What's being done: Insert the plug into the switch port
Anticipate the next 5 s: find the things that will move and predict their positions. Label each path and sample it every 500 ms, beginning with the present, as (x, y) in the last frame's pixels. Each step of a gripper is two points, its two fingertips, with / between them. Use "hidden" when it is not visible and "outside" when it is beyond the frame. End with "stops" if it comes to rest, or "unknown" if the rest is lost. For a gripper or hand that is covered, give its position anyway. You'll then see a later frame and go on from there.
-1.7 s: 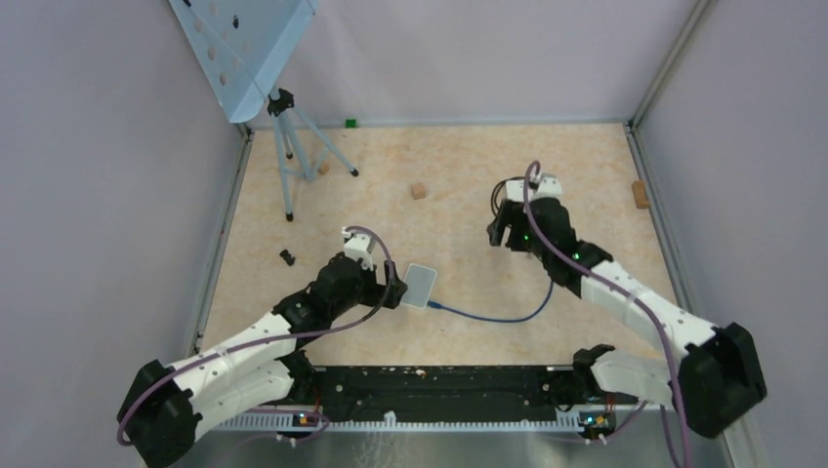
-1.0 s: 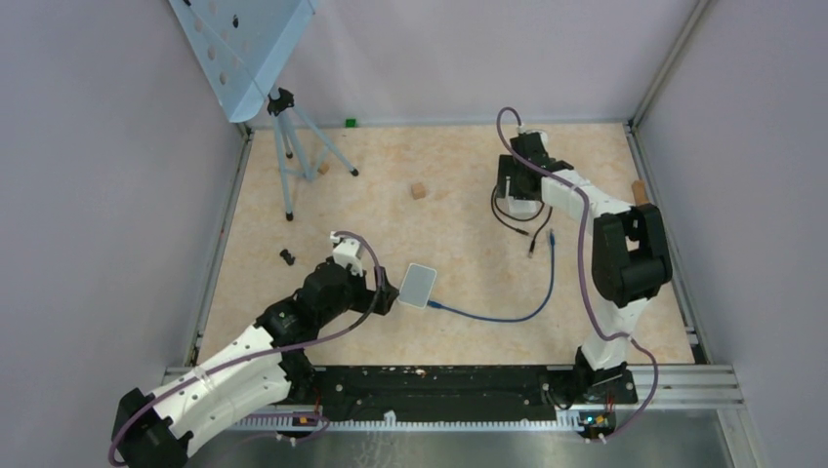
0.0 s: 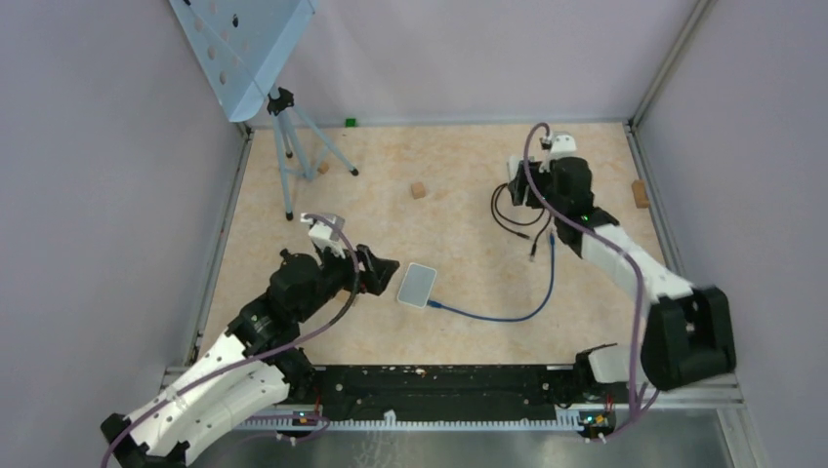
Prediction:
white network switch: (520, 172) (486, 224) (462, 256) (459, 256) (458, 268) (458, 287) (460, 310) (457, 290) (454, 273) (446, 271) (454, 261)
robot's left gripper: (366, 255)/(397, 262) (393, 213)/(414, 233) (422, 226)/(431, 255) (425, 231)/(437, 272) (442, 240)/(442, 297) (459, 258)/(451, 300) (453, 300)/(451, 305) (451, 287)/(448, 300) (452, 263)/(452, 275) (451, 256)/(453, 261) (463, 233)/(466, 240)
robot's right gripper: (513, 186)/(537, 184) (475, 239)/(490, 206) (464, 269)/(470, 233) (457, 252)/(464, 219) (467, 291)/(452, 261) (472, 310)/(452, 280) (478, 325)/(455, 294) (473, 316)/(449, 273) (476, 261)/(490, 214) (493, 237)/(520, 219) (505, 260)/(536, 260)

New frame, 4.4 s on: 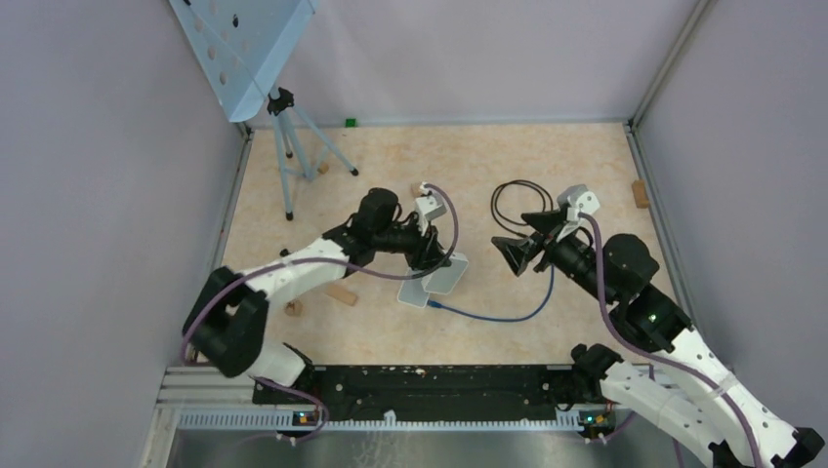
white network switch: (445, 273) (453, 262) (459, 256) stops
blue ethernet cable: (523, 318) (523, 318) (523, 318) (523, 318) (522, 319) (523, 301) (503, 298) (494, 307) (490, 316) (489, 326) (492, 324)
robot's left gripper: (448, 257)/(451, 262) (466, 236)/(468, 240) (437, 231)/(453, 250) (420, 223)/(444, 237) (404, 228)/(431, 239) (403, 217)/(430, 230) (423, 208)/(435, 242) (464, 234)/(468, 283) (475, 248)/(474, 278) (475, 271)/(475, 272) (458, 240)/(458, 240)
robot's right gripper: (493, 236)/(520, 215) (503, 258)/(533, 256) (531, 255)/(563, 265) (546, 255)/(563, 261) (553, 246)/(556, 247) (553, 216)/(554, 216) (495, 232)/(496, 231) (479, 253)/(480, 252) (470, 269)/(470, 268) (469, 274)/(469, 270) (469, 259)/(481, 231)

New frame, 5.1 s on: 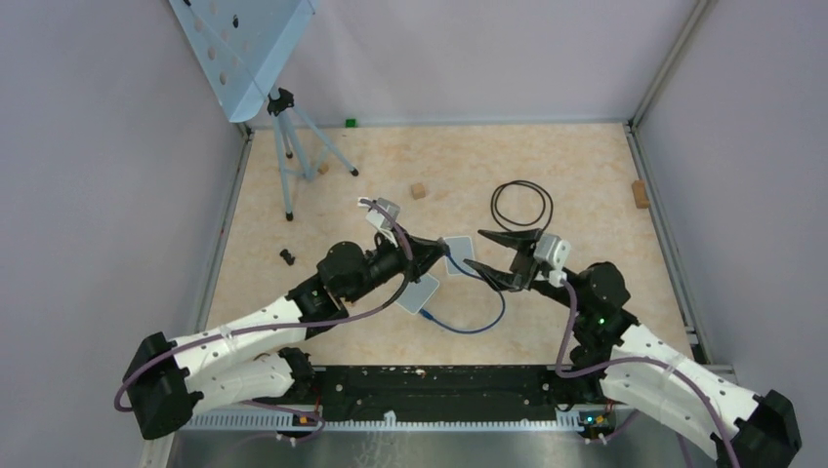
blue ethernet cable: (493, 323) (495, 313) (493, 314) (493, 314) (495, 316) (504, 347) (499, 349) (499, 349) (501, 347) stops
robot's left gripper: (447, 245)/(447, 245) (440, 232)/(440, 232) (439, 232)/(439, 232) (439, 231)/(439, 231) (413, 227)/(439, 228) (404, 232)/(431, 232) (452, 258)/(466, 260) (465, 259)/(465, 259) (465, 259)/(465, 259) (465, 259)/(465, 259) (436, 247)/(461, 245)
robot's right gripper: (465, 256)/(477, 231) (437, 260)/(450, 239) (437, 239)/(450, 224) (435, 235)/(437, 233) (443, 239)/(445, 237) (472, 262)/(473, 261) (465, 268)/(466, 266) (462, 269)/(463, 268) (461, 270)/(468, 261) (462, 269)/(466, 263) (475, 261)/(476, 260)

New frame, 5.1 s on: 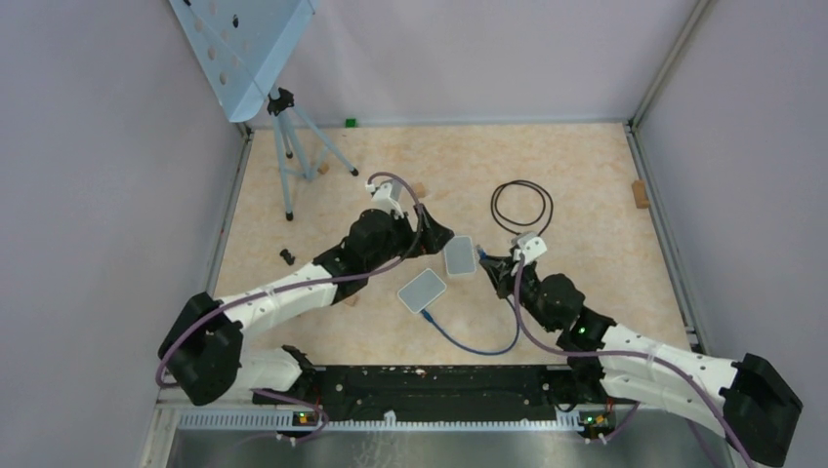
grey-topped network switch: (422, 290) (422, 290) (422, 290) (416, 302) (413, 309) stops
white network switch: (459, 256) (459, 256) (459, 259) (446, 271) (438, 273) stops
blue ethernet cable: (508, 348) (512, 348) (512, 350) (506, 361) (498, 378) (493, 385) (491, 380) (490, 375) stops
robot's left gripper: (424, 237)/(452, 233) (440, 251)/(473, 254) (448, 249)/(475, 254) (441, 261)/(464, 275) (421, 256)/(446, 274) (420, 237)/(445, 250) (423, 250)/(443, 259) (426, 256)/(442, 261) (435, 255)/(447, 261) stops
robot's right gripper: (484, 257)/(485, 257) (509, 255)/(510, 255) (513, 257)/(514, 257) (499, 267)/(501, 267) (490, 287)/(491, 287) (486, 295)/(487, 294) (470, 289)/(471, 288) (463, 285)/(464, 284) stops

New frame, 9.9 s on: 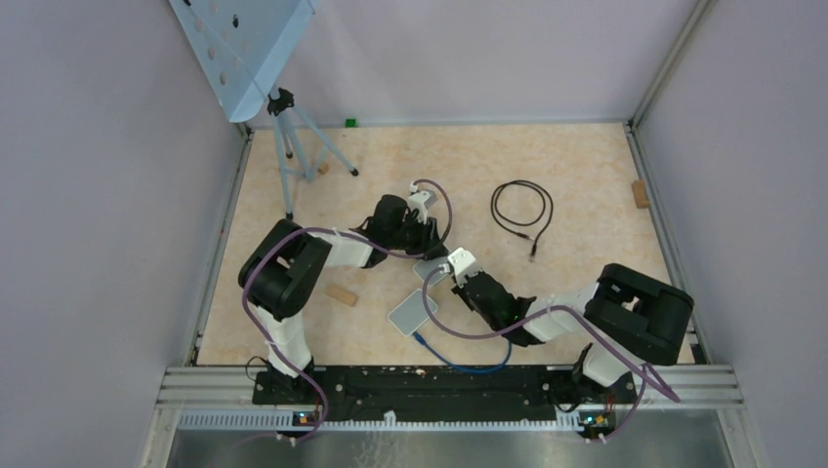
blue ethernet cable: (497, 368) (497, 368) (498, 365) (498, 362) (499, 358) (499, 355) (500, 351) (502, 348) stops
robot's right gripper: (464, 279)/(465, 278) (463, 278)/(464, 277) (462, 275)/(463, 275) (462, 274)/(463, 273) (461, 271)/(462, 271) (460, 265)/(461, 265) (457, 265)/(458, 264) (456, 263)/(457, 262) (462, 262)/(463, 262) (462, 268)/(463, 267) (471, 268)/(472, 267)

